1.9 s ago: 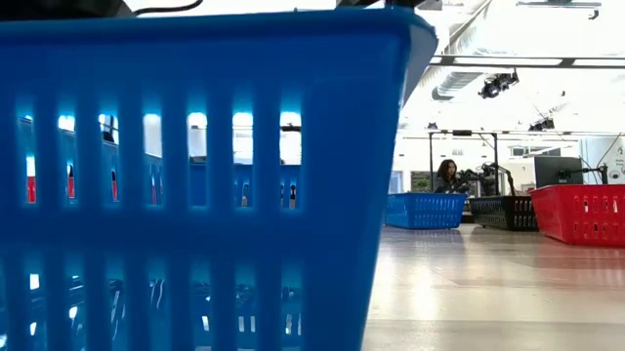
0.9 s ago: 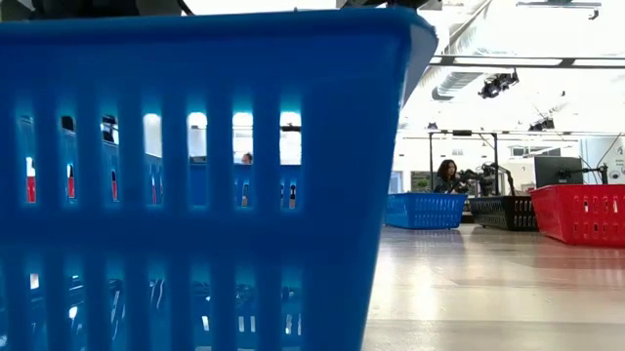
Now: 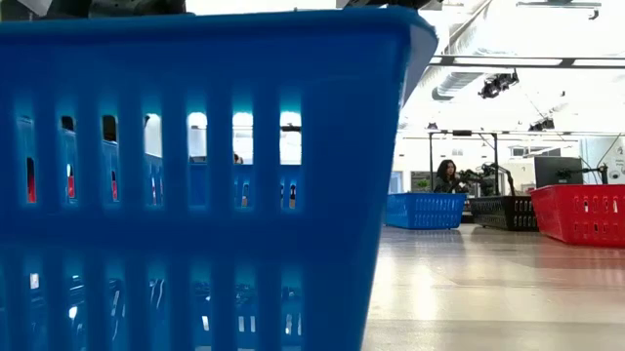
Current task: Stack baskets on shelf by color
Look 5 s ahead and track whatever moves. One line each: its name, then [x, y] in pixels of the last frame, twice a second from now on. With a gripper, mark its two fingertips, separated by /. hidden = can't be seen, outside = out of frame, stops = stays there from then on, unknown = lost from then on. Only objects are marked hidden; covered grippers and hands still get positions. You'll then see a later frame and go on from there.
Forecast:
red plastic basket: [44, 207] [54, 183] [70, 149] [107, 122] [123, 124] [131, 141] [131, 164] [131, 175] [131, 181] [131, 188] [131, 191]
left gripper: [51, 189]/[78, 187] [55, 161]/[62, 161] [52, 122]/[59, 122] [71, 100]/[78, 100] [98, 103]/[105, 103] [125, 120]/[132, 120] [145, 143]/[151, 143] [148, 153]/[155, 153] [144, 158]/[152, 158] [141, 162]/[149, 162] [134, 161]/[148, 161]
right gripper: [342, 88]/[381, 88] [342, 88]/[381, 88] [342, 88]/[381, 88] [342, 88]/[381, 88] [345, 89]/[383, 89] [350, 91]/[387, 91] [355, 92]/[391, 92] [356, 91]/[391, 92] [361, 91]/[393, 92] [365, 90]/[396, 92] [368, 90]/[397, 92]

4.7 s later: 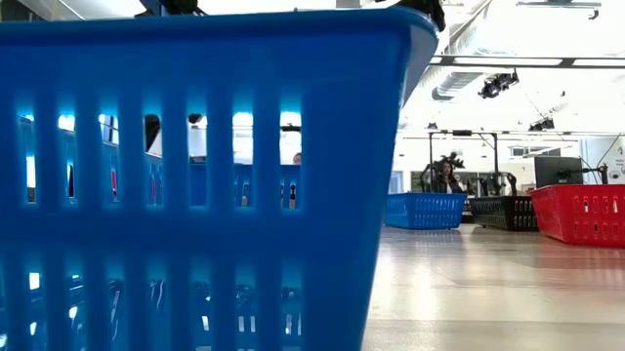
blue plastic basket: [425, 211] [425, 211] [425, 211] [425, 211] [425, 211] [425, 211] [425, 211] [425, 211] [425, 210] [425, 207] [424, 187]
left gripper: [140, 164]/[148, 164] [131, 160]/[148, 159] [122, 155]/[147, 153] [116, 148]/[148, 146] [120, 130]/[155, 128] [124, 111]/[163, 111] [125, 107]/[164, 107] stops
right gripper: [367, 90]/[396, 92] [368, 90]/[397, 92] [369, 90]/[398, 92] [372, 90]/[400, 92] [385, 90]/[408, 93] [399, 90]/[416, 94] [431, 143]/[441, 144] [435, 175]/[440, 171] [437, 200]/[443, 195] [440, 203]/[445, 202] [430, 175]/[435, 175]

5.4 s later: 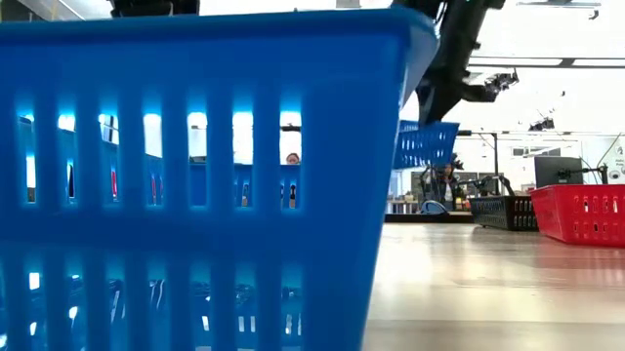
blue plastic basket: [414, 144] [391, 102] hidden [283, 51] hidden hidden [263, 102] [263, 102] [262, 102] [262, 102] hidden
left gripper: [133, 105]/[172, 105] [142, 96]/[181, 96] [162, 80]/[195, 83] [193, 74]/[220, 83] [197, 74]/[224, 83] [207, 80]/[230, 88] [215, 84]/[234, 92] [220, 87]/[234, 93] [225, 90]/[234, 93] [223, 86]/[229, 88] [211, 72]/[217, 74]
right gripper: [420, 129]/[425, 129] [403, 92]/[408, 94] [353, 68]/[358, 70] [314, 60]/[319, 62] [314, 66]/[319, 68] [305, 91]/[310, 93] [299, 105]/[305, 107] [299, 103]/[307, 107] [299, 101]/[309, 106] [302, 96]/[317, 101] [309, 84]/[332, 90]

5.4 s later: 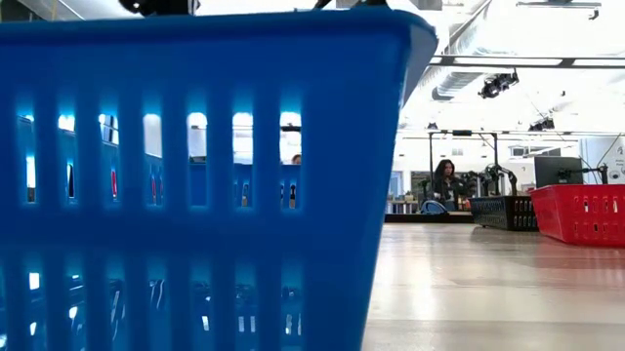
blue plastic basket: hidden hidden [215, 113] [216, 138] [217, 156] [216, 166] [215, 174] [215, 181] stops
left gripper: [202, 60]/[208, 62] [190, 75]/[196, 77] [187, 103]/[193, 103] [200, 131]/[206, 131] [202, 147]/[209, 146] [194, 139]/[208, 137] [184, 126]/[207, 123] [173, 112]/[204, 108] [160, 95]/[194, 93] [145, 82]/[181, 82] [141, 80]/[177, 80]
right gripper: [314, 74]/[344, 80] [338, 66]/[368, 72] [356, 52]/[386, 59] [362, 56]/[391, 63] [363, 57]/[393, 63] [372, 51]/[399, 59] [384, 44]/[407, 53] [406, 42]/[428, 52] [478, 64]/[501, 73] [563, 119]/[585, 123] outside

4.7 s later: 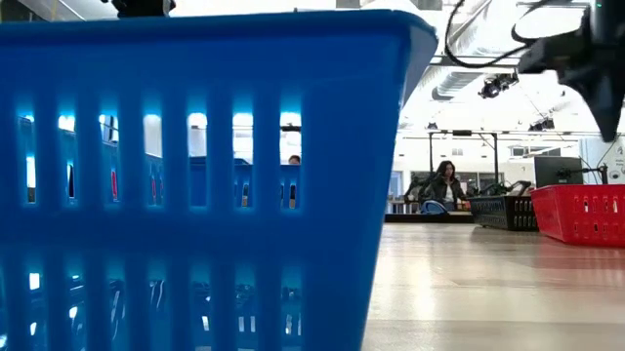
red plastic basket: [594, 214] [594, 214] [587, 207] [571, 187] [555, 168] [466, 107] [386, 60] [340, 66] [294, 73] [276, 77] [272, 76]
left gripper: [142, 80]/[178, 80] [140, 80]/[176, 80] [139, 80]/[175, 80] [139, 80]/[175, 80] [139, 80]/[175, 80] [152, 79]/[185, 79] [166, 76]/[197, 77] [186, 67]/[214, 71] [206, 58]/[231, 65] [220, 67]/[242, 75] [224, 71]/[241, 76]
right gripper: [605, 141]/[612, 142] outside outside outside [593, 153]/[601, 153] [503, 94]/[510, 95] [421, 49]/[428, 51] [374, 58]/[380, 60] [327, 68]/[333, 70] [313, 74]/[319, 76] [311, 74]/[317, 75]

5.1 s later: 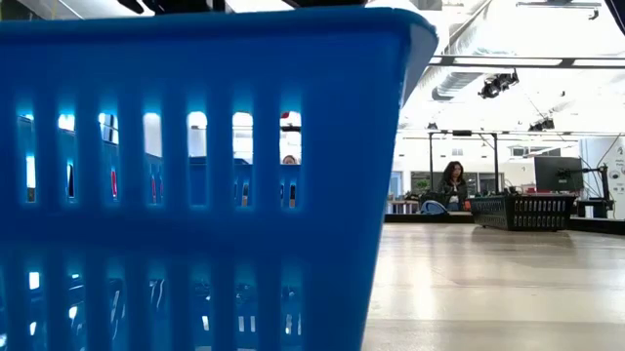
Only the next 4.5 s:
red plastic basket: [271, 75] [268, 73] [262, 76] [241, 96] hidden hidden [164, 100] [163, 108] [158, 115] [160, 125]
left gripper: [225, 71]/[240, 76] [225, 72]/[231, 74] [219, 74]/[225, 76] [199, 82]/[205, 84] [166, 57]/[172, 59] [132, 59]/[138, 60] [124, 83]/[130, 85] [120, 97]/[126, 99] [118, 106]/[124, 108] [123, 114]/[129, 116]
right gripper: [311, 73]/[316, 75] [306, 72]/[312, 74] [298, 74]/[304, 76] [278, 76]/[301, 83] [303, 60]/[334, 66] [322, 74]/[355, 78] [330, 82]/[365, 86] stops

